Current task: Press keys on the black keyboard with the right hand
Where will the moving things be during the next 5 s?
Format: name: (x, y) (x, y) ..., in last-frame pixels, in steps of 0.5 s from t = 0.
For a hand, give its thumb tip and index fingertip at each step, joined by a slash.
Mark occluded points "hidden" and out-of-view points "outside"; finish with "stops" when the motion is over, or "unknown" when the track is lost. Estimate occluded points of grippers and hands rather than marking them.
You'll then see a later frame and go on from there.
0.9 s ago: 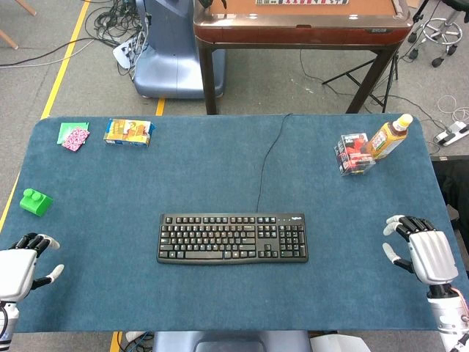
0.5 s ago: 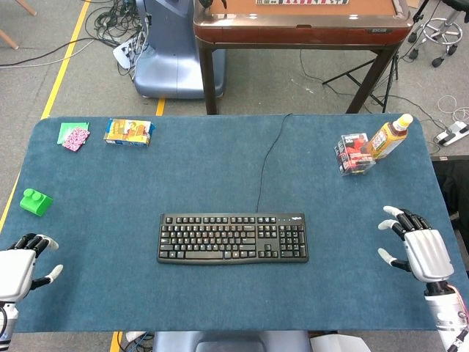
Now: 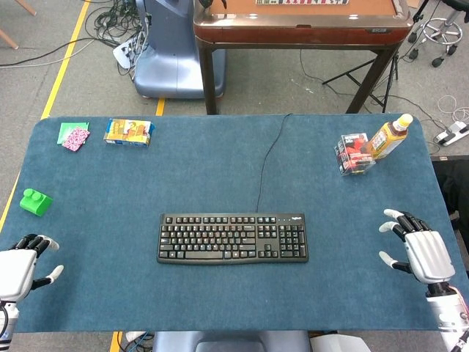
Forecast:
left robot hand: (62, 266)/(58, 248) (59, 267)/(55, 248) (57, 267)/(52, 249) (55, 267)/(49, 250) (52, 268)/(47, 250) (49, 268)/(43, 250) (47, 267)/(41, 250) (46, 267)/(40, 249) (46, 268)/(40, 250) (48, 267)/(42, 249) (53, 265)/(47, 248)
right robot hand: (380, 252)/(380, 230) (369, 251)/(367, 231) (342, 245)/(334, 232) (300, 242)/(288, 234) (268, 244)/(256, 238) (250, 250)/(239, 247) (244, 253)/(233, 251) (240, 255)/(230, 253) (243, 255)/(233, 253) (272, 253)/(260, 248) (325, 248)/(315, 239)

